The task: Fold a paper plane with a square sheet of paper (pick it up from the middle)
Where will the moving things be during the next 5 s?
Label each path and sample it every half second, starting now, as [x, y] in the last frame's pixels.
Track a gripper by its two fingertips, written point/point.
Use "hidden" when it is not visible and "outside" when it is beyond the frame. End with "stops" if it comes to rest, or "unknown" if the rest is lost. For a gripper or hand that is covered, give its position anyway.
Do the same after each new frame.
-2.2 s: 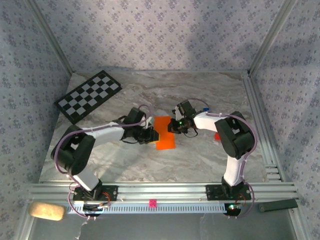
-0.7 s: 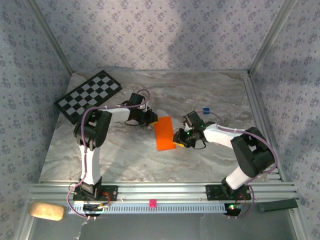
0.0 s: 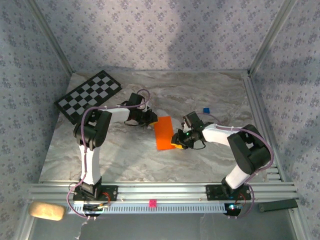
robot's right gripper: [172, 143]/[175, 145] [173, 144]/[176, 147] [174, 147]/[177, 149] [171, 144]/[174, 146] [169, 139]/[172, 142] [168, 133]/[173, 136] [169, 132]/[175, 135] [172, 141]/[178, 145] [170, 139]/[175, 142] [168, 131]/[173, 134] [169, 131]/[172, 133]

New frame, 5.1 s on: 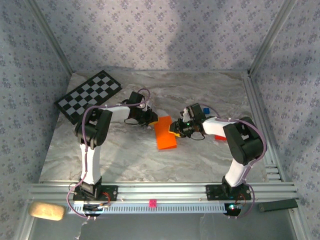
folded orange paper: [165, 133] [165, 133] [166, 133] [171, 131] stops
robot's left gripper: [157, 122]/[159, 122] [157, 123]/[159, 121] [156, 121]/[163, 119] [158, 116]/[164, 118] [171, 138]/[176, 147] [171, 142]/[175, 152] [172, 140]/[175, 148] [172, 140]/[175, 145] [173, 138]/[175, 144] [174, 140]/[175, 141] [170, 137]/[170, 137]
robot's right gripper: [169, 131]/[172, 133] [170, 133]/[171, 134] [172, 134]/[172, 134] [176, 134]/[177, 135] [175, 131]/[176, 132] [175, 131]/[176, 132] [175, 131]/[176, 131] [175, 131]/[176, 131] [176, 130]/[176, 131] [175, 130]/[176, 131] [182, 127]/[185, 131]

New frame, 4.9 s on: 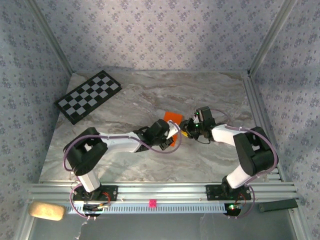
folded orange paper: [170, 129] [174, 133] stops
robot's left gripper: [171, 137]/[171, 137] [177, 138]/[177, 138] [181, 140]/[181, 140] [179, 142]/[179, 142] [178, 143]/[178, 143] [172, 138]/[173, 138] [170, 137]/[171, 137] stops
robot's right gripper: [179, 128]/[182, 131] [192, 128]/[195, 131] [190, 139]/[191, 139] [182, 145]/[182, 145] stops

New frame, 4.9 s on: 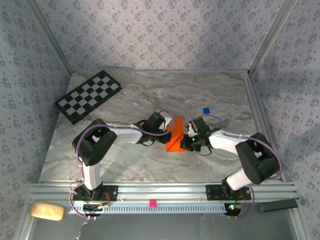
robot's right gripper: [181, 147]/[181, 147] [181, 147]/[181, 147] [181, 147]/[181, 147] [181, 147]/[181, 147] [181, 147]/[181, 147] [181, 140]/[181, 140] [175, 134]/[175, 134] [173, 134]/[173, 135] [172, 136]/[172, 137] [175, 132]/[175, 132] [176, 132]/[176, 132]

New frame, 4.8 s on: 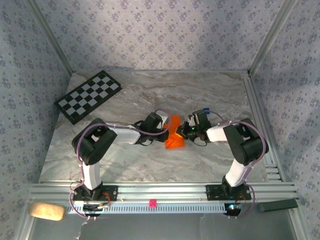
robot's left gripper: [168, 135]/[168, 135] [167, 135]/[167, 135] [167, 136]/[167, 136] [167, 135]/[167, 135] [166, 136]/[167, 136] [161, 131]/[164, 132] [175, 136]/[176, 136] [175, 140]/[176, 140] [172, 143]/[173, 143] [171, 145]/[172, 145] [168, 148]/[170, 148]

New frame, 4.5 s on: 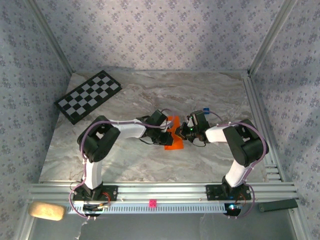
robot's left gripper: [171, 145]/[172, 145] [168, 148]/[169, 148] [165, 152]/[167, 152] [172, 139]/[174, 139] [169, 144]/[169, 144] [169, 144]/[169, 144] [168, 143]/[168, 143] [167, 143]/[167, 143] [167, 142]/[167, 142] [174, 136]/[175, 136] [171, 142]/[172, 142]

